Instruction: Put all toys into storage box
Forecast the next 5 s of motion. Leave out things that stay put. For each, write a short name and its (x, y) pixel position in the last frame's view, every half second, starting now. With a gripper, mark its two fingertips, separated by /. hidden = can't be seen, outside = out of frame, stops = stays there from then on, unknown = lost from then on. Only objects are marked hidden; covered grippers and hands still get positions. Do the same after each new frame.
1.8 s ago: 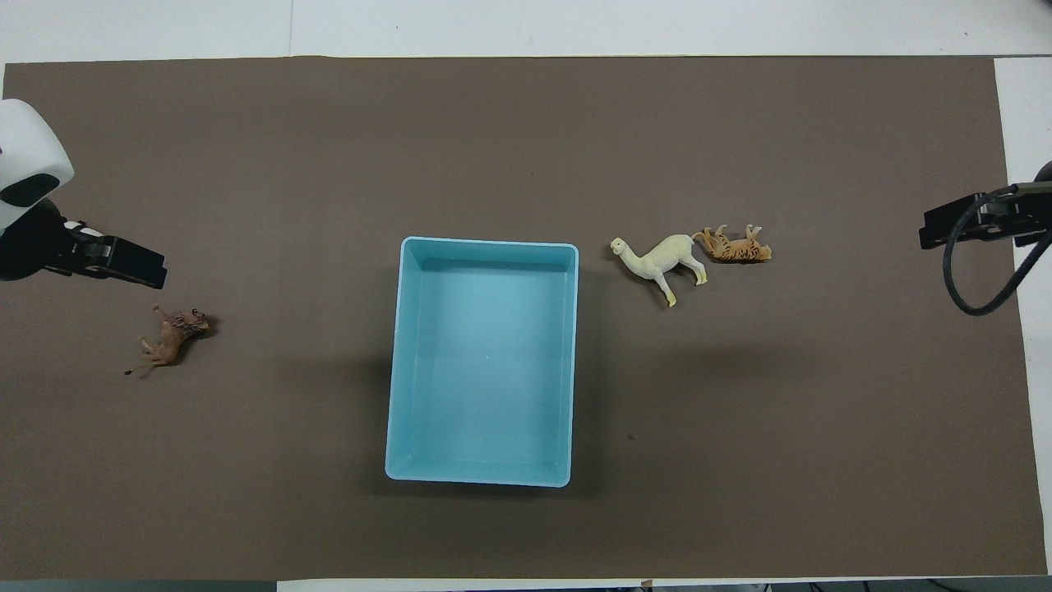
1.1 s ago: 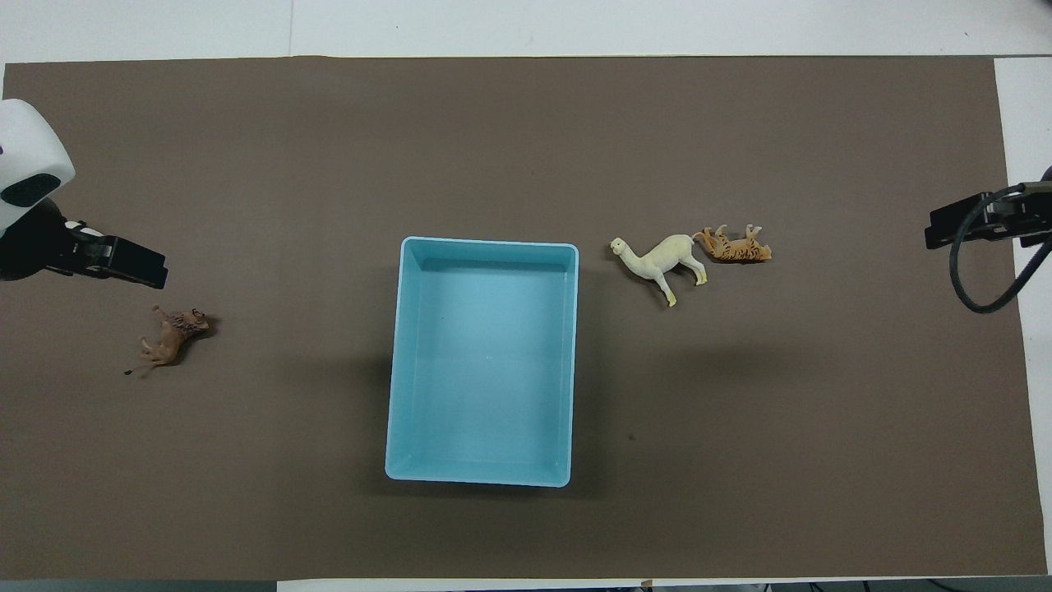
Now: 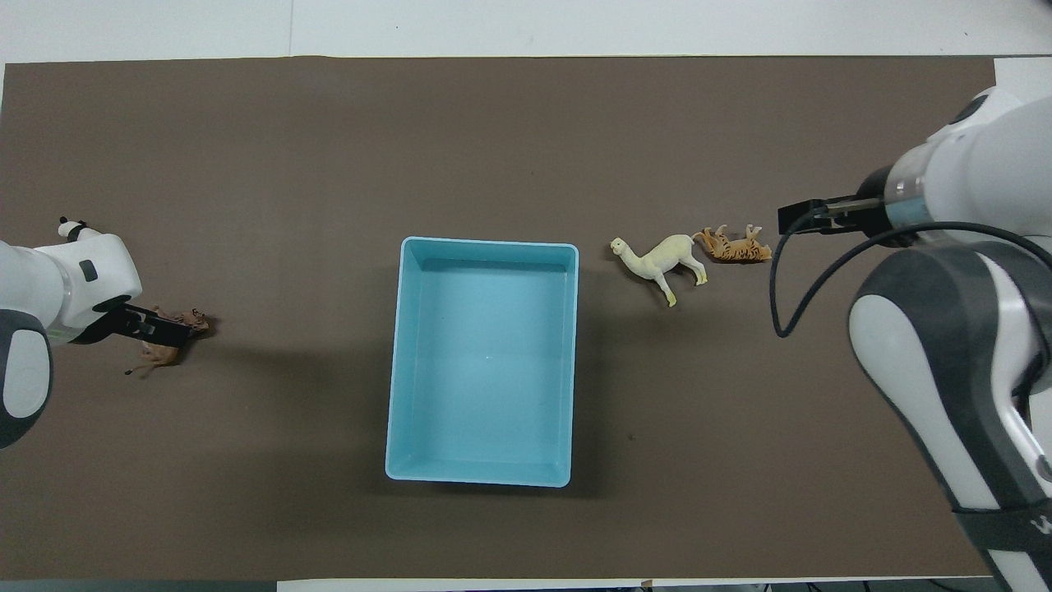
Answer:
brown toy lion: (173, 339) (173, 339) (173, 339) (173, 339) (175, 325) (186, 304) (346, 303) (448, 344) (465, 360) stops
cream toy llama: (661, 263) (661, 263) (661, 263) (661, 263) (661, 263) (661, 263) (656, 260) (649, 274) (648, 276) (670, 251) (615, 215)
robot's left gripper: (177, 329)/(112, 309) (177, 352)/(119, 329) (187, 346)/(131, 324) (191, 344)/(136, 323) (186, 335)/(159, 326) (194, 309)/(174, 305) (357, 296)/(333, 301) (461, 343)/(438, 352) (463, 332)/(399, 359) (259, 254)/(201, 304) (53, 204)/(6, 260)
robot's right gripper: (873, 220)/(795, 226) (740, 206)/(674, 206) (734, 264)/(673, 269) (739, 273)/(680, 283) (725, 275)/(670, 291) (723, 268)/(672, 291) (713, 270)/(674, 289) (695, 280)/(687, 284) (694, 281)/(689, 283) (710, 262)/(705, 265) (711, 220)/(703, 222)

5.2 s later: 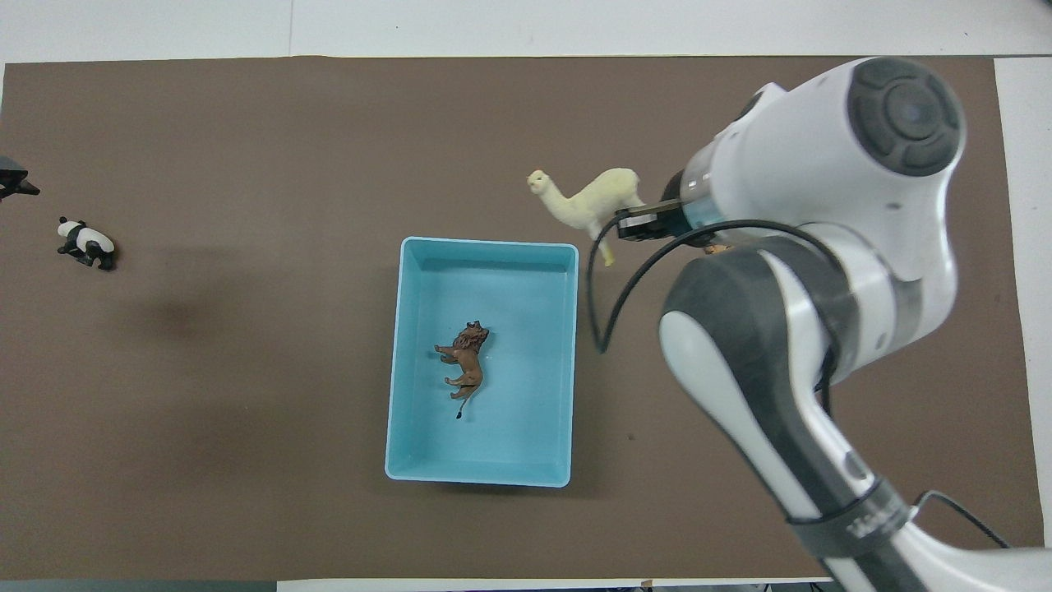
brown toy lion: (465, 362) (471, 380) (470, 397) stops
cream toy llama: (592, 204) (501, 294) (525, 304) stops
toy panda: (86, 245) (86, 245) (86, 245) (86, 245) (79, 237) (99, 202) (312, 220) hidden (491, 327) stops
orange toy tiger: (735, 247) (735, 247) (735, 247) (735, 247) (735, 247) (735, 247) (733, 247) (733, 245) (740, 225) (713, 206) (682, 208)
robot's left gripper: (20, 186)/outside (61, 195)/(28, 245) (91, 213)/(59, 260) (102, 232)/(77, 269) (84, 231)/(70, 251) (125, 190)/(107, 212) (331, 209)/(316, 234) (465, 295)/(449, 319) (421, 266)/(376, 324) (211, 280)/(129, 320) (153, 291)/(64, 310)
robot's right gripper: (643, 231)/(635, 232) (531, 306)/(503, 307) (686, 222)/(618, 235) (764, 171)/(722, 221) (753, 181)/(735, 240) (741, 198)/(728, 255) (740, 205)/(728, 261) (743, 212)/(732, 261) (741, 217)/(736, 236) (737, 198)/(722, 213) (689, 205)/(671, 218)

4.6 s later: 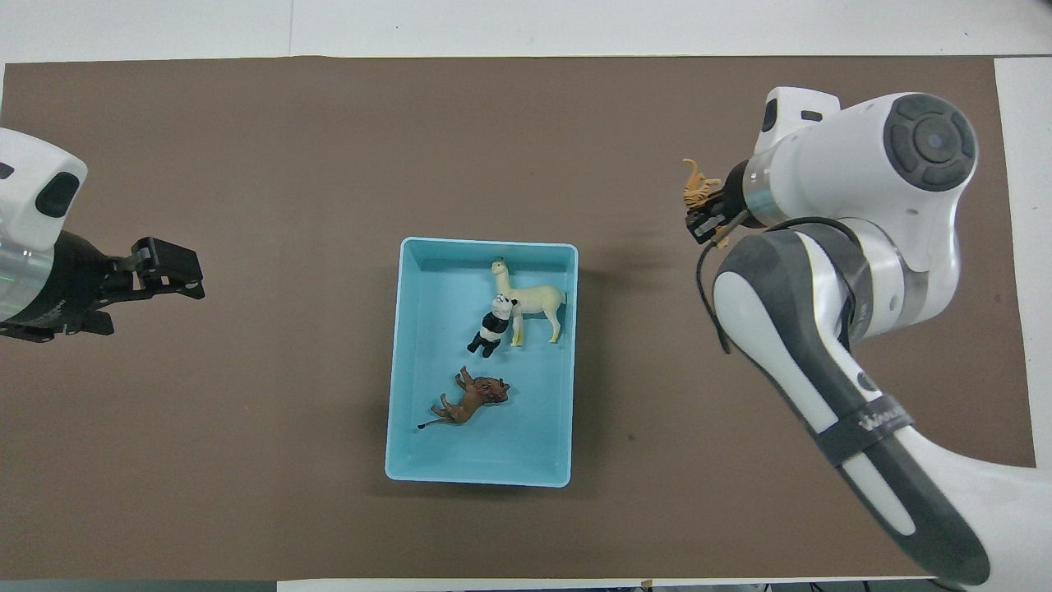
orange toy tiger: (707, 202) (676, 209) (648, 215) (644, 217) (641, 218) (637, 219) (634, 220) (632, 222) (617, 227) (531, 256) (478, 288)
robot's left gripper: (189, 290)/(104, 322) (156, 285)/(67, 301) (177, 283)/(90, 290) (173, 275)/(86, 279) stops
robot's right gripper: (706, 202)/(689, 216) (689, 205)/(671, 218) (671, 210)/(652, 221) (652, 216)/(632, 225) (652, 216)/(632, 225) (644, 219)/(623, 226) (642, 220)/(621, 226) (642, 220)/(621, 226) (635, 222)/(614, 228) (534, 265)/(514, 276) (509, 288)/(470, 301)

